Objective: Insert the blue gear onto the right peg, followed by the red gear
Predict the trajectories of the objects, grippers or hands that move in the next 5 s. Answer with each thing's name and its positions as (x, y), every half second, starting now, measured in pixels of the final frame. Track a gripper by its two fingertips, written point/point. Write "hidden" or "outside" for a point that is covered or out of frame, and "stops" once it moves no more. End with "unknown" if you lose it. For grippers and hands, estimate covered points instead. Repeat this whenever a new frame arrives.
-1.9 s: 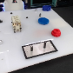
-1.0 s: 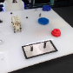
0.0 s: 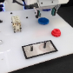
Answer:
blue gear: (44, 21) (44, 21) (46, 21) (48, 20) (50, 20) (52, 21) (51, 25) (50, 33) (50, 41) (50, 40) (47, 42)
robot gripper: (38, 17)/(53, 15) (40, 21)/(53, 19) (41, 24)/(53, 22) (43, 23)/(53, 21) (45, 23)/(56, 22) (46, 25)/(59, 22) (45, 28)/(58, 26) (43, 38)/(58, 35) (43, 46)/(58, 42) (43, 45)/(58, 42) (40, 47)/(55, 44)

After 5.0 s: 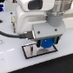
blue gear: (47, 42) (46, 47) (46, 47) (45, 47) stops
red gear: hidden hidden hidden hidden (56, 33) (56, 33) (56, 33) (56, 33) (58, 33) (59, 31) (60, 27)
robot gripper: (40, 47)/(55, 44) (39, 51)/(54, 48) (39, 52)/(54, 49) (38, 46)/(59, 42) (44, 39)/(63, 35) (48, 35)/(66, 32) (50, 34)/(66, 31) (50, 36)/(66, 33) (53, 36)/(64, 33) (55, 34)/(64, 32) (55, 31)/(65, 29)

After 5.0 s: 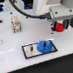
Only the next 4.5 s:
red gear: (60, 27) (53, 31) (49, 36) (47, 41) (47, 41) (46, 41) (46, 41) (46, 41) (46, 42) (46, 45)
robot gripper: (55, 31)/(65, 29) (48, 34)/(59, 32) (43, 40)/(55, 37) (42, 44)/(53, 42) (41, 45)/(53, 42) (41, 45)/(52, 42) (41, 45)/(52, 42) (41, 45)/(52, 42) (41, 46)/(52, 43) (41, 48)/(52, 46)

